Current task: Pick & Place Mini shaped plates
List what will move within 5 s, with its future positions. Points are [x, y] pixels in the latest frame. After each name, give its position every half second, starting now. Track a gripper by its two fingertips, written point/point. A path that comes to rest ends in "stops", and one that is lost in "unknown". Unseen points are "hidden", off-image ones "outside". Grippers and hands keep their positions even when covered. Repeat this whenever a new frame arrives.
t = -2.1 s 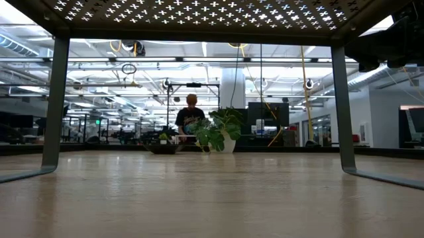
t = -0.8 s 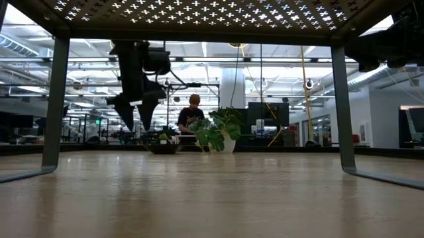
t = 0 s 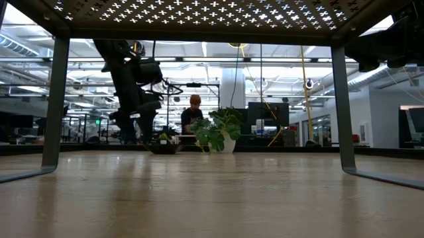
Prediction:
small black plate: [163, 149] [163, 149] [162, 149] [161, 149] [161, 149] [161, 149] [162, 149] [160, 145] [161, 95] [162, 65] hidden
robot's left gripper: [137, 139]/[151, 138] [142, 144]/[156, 143] [141, 149]/[156, 148] [142, 149]/[157, 148] [145, 146]/[152, 145] [147, 144]/[150, 144] [148, 144]/[148, 144] [145, 135]/[145, 135] [143, 89]/[144, 89] [148, 54]/[148, 54] outside

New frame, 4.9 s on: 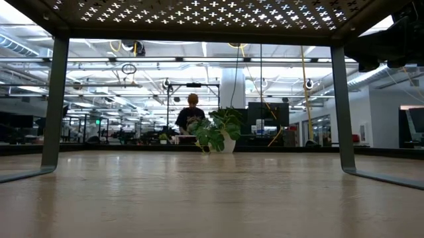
robot's left gripper: [141, 8]/[141, 8] outside outside outside outside outside outside outside outside outside outside

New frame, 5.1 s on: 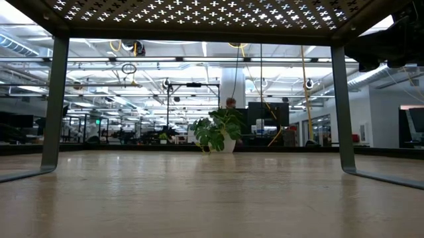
robot's left gripper: outside outside outside outside outside outside [167, 52]/[166, 51] [105, 57]/[103, 56] [97, 69]/[96, 68] [100, 63]/[98, 61] [100, 63]/[98, 61]

